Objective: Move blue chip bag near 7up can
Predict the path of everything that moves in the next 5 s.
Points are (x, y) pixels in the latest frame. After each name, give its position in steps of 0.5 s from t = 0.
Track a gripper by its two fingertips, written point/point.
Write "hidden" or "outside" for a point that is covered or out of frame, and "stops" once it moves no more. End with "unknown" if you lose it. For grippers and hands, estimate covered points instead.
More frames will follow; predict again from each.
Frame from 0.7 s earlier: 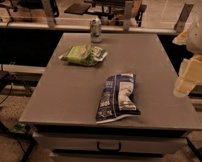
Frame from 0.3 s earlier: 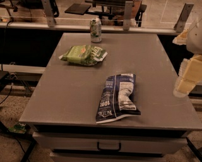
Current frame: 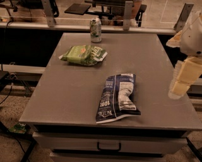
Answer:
blue chip bag: (118, 98) (118, 98) (118, 98) (118, 98) (118, 98) (117, 95) (116, 92) (114, 86) (110, 71) (104, 56) (107, 47)
robot gripper with yellow fingers: (174, 97)/(167, 44) (157, 104)/(149, 54) (142, 109)/(132, 61) (131, 112)/(120, 68) (124, 112)/(114, 73) (123, 105)/(115, 75) (121, 97)/(116, 78) (119, 88)/(115, 75) (114, 73)/(111, 62) (108, 58)/(106, 49) (108, 49)/(109, 42)

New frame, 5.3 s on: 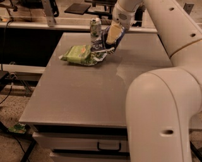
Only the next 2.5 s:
blue chip bag: (108, 40) (110, 38) (111, 35) (111, 37) (111, 38) (111, 39)
robot gripper with yellow fingers: (109, 43)/(110, 38) (110, 40)/(112, 36) (110, 38)/(113, 34) (109, 39)/(115, 34) (107, 40)/(117, 34) (106, 41)/(119, 34)

